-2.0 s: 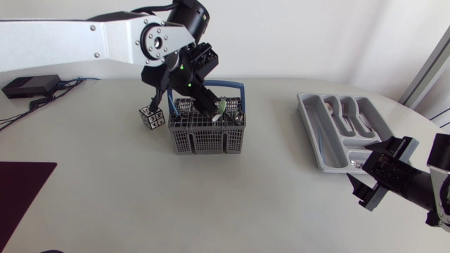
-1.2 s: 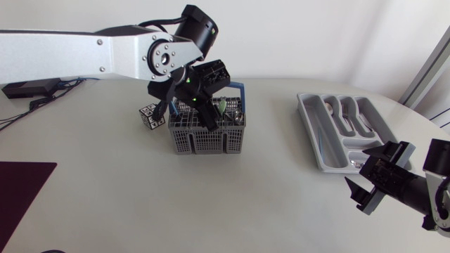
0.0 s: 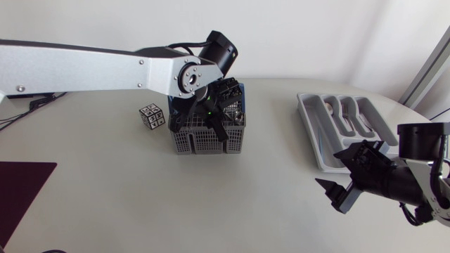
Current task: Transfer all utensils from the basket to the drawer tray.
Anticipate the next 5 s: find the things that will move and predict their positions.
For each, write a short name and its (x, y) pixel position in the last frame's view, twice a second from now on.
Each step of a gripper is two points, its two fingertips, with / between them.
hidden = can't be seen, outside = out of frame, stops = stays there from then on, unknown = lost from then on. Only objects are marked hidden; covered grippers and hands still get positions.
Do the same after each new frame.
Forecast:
white plastic spoon: hidden (217, 127) (220, 127) (219, 126) (218, 126) (215, 125) (212, 122) (212, 115) (214, 104) (234, 122) (254, 140)
robot's left gripper: (217, 114)/(219, 117) (219, 113)/(219, 114) (218, 112)/(218, 112) (216, 110)/(216, 110) (215, 101)/(215, 101) (210, 100)/(210, 100) (211, 103)/(211, 103) (209, 92)/(209, 92) (209, 80)/(209, 80) (235, 95)/(235, 95) (249, 120)/(249, 120)
robot's right gripper: (314, 182)/(334, 157) (307, 181)/(326, 155) (305, 182)/(324, 155) (302, 183)/(322, 156) (302, 183)/(321, 156) (300, 184)/(319, 157) (301, 186)/(319, 159) (301, 187)/(320, 160) (300, 187)/(319, 159) (285, 174)/(306, 143) (257, 154)/(278, 129)

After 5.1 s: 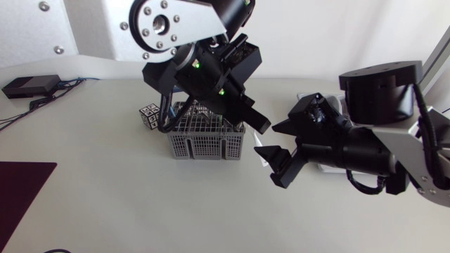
white plastic spoon: (258, 144) (258, 142) (259, 142) (278, 155) (341, 154) (369, 157) (369, 162) (368, 163) (368, 163) (368, 163) hidden
robot's left gripper: (248, 118)/(248, 118) (248, 118)/(248, 118) (245, 121)/(245, 121) (249, 68)/(249, 68) (221, 64)/(241, 94) (226, 97)/(233, 131) (228, 107)/(227, 141) (232, 110)/(228, 134) (228, 112)/(226, 121) (230, 117)/(227, 125) (230, 118)/(230, 118)
robot's right gripper: (254, 151)/(273, 129) (251, 139)/(256, 134) (251, 138)/(251, 138) (269, 165)/(269, 164) (343, 160)/(343, 160) (364, 162)/(364, 161) (369, 163)/(370, 159) (373, 157)/(380, 137) (344, 156)/(355, 131) (302, 159)/(314, 133) (296, 167)/(307, 142)

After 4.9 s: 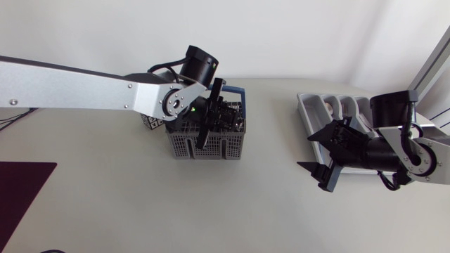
small metal spoon: (227, 127) (229, 126) (228, 119) (228, 113) (234, 110) (251, 117) (264, 123) (266, 126) (274, 129) (312, 137) (350, 144)
robot's left gripper: (229, 118)/(229, 119) (230, 114)/(229, 115) (229, 100)/(229, 101) (229, 94)/(229, 95) (228, 75)/(228, 76) (244, 102)/(244, 103) (253, 112)/(254, 112) (253, 114)/(253, 114) (252, 113)/(253, 114) (238, 40)/(239, 40) (213, 67)/(224, 100)
robot's right gripper: (297, 166)/(308, 140) (294, 170)/(304, 144) (290, 172)/(300, 146) (290, 172)/(301, 145) (286, 167)/(299, 140) (266, 151)/(286, 125) (259, 130)/(271, 117) (257, 125)/(262, 120) (256, 132)/(256, 131) (276, 146)/(276, 146) (340, 149)/(340, 149)

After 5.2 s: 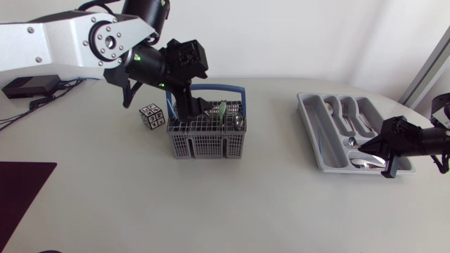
small metal spoon: (365, 148) (367, 159) (368, 162) (368, 162) (368, 162) (368, 162) (368, 162) (368, 162) hidden hidden hidden
small metal spoon: (205, 117) (205, 117) (205, 117) (205, 117) (205, 117) (205, 114) (204, 109) (202, 99) (212, 99) (242, 127) (255, 141)
robot's left gripper: (207, 75)/(214, 108) (209, 91)/(208, 124) (211, 96)/(207, 122) (212, 105)/(210, 115) (210, 111)/(210, 112) (207, 106)/(207, 106) (204, 92)/(204, 92) (195, 85)/(195, 85) (196, 86)/(196, 86) (225, 112)/(225, 112) (234, 121)/(234, 121)
robot's right gripper: (357, 152)/(357, 151) (368, 165)/(369, 158) (358, 156)/(364, 136) (341, 165)/(350, 142) (336, 167)/(345, 144) (329, 166)/(338, 142) (327, 168)/(336, 143) (320, 172)/(329, 147) (297, 167)/(312, 141) (255, 149)/(273, 122) (244, 142)/(253, 129)

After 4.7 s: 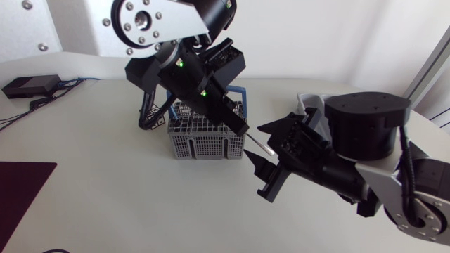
small metal spoon: (253, 138) (256, 142) (252, 147) (289, 148) (348, 152) (364, 158) (367, 162) stops
metal spoon: (179, 126) (179, 126) (179, 126) (179, 126) (179, 126) (179, 126) (179, 126) (179, 126) (179, 126) (177, 122) (175, 117)
robot's left gripper: (230, 119)/(230, 119) (234, 124)/(235, 124) (239, 115)/(239, 115) (182, 51)/(210, 70) (161, 89)/(183, 110) (160, 99)/(181, 121) (163, 105)/(180, 127) (175, 110)/(185, 122) (182, 116)/(183, 118) (178, 105)/(178, 106) (177, 82)/(178, 83)
robot's right gripper: (244, 152)/(259, 129) (246, 140)/(249, 135) (246, 144)/(246, 144) (274, 152)/(274, 152) (342, 155)/(342, 155) (369, 165)/(369, 164) (371, 162)/(375, 148) (352, 161)/(360, 140) (343, 162)/(352, 139) (339, 162)/(349, 138) (330, 159)/(341, 133)

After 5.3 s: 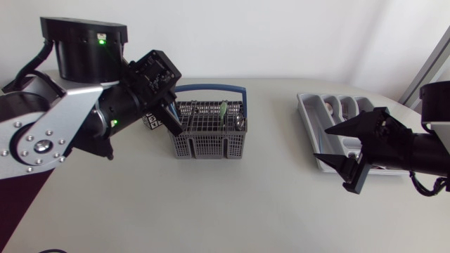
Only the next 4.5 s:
metal spoon: (174, 115) (200, 131) (221, 140) (227, 138) (247, 141) (293, 148) (338, 154) (366, 159) (368, 161) (369, 162)
robot's left gripper: (175, 79)/(176, 80) (205, 102)/(206, 102) (214, 107)/(215, 107) (218, 110)/(219, 110) (217, 110)/(225, 113) (160, 57)/(186, 62) (150, 87)/(176, 98) (160, 95)/(185, 106) (163, 105)/(188, 112) (172, 115)/(188, 118)
robot's right gripper: (311, 157)/(323, 133) (255, 140)/(272, 118) (219, 141)/(231, 126) (217, 140)/(224, 132) (217, 141)/(218, 140) (251, 159)/(251, 159) (333, 160)/(333, 159) (369, 166)/(369, 166) (376, 167)/(379, 151) (361, 171)/(367, 146)

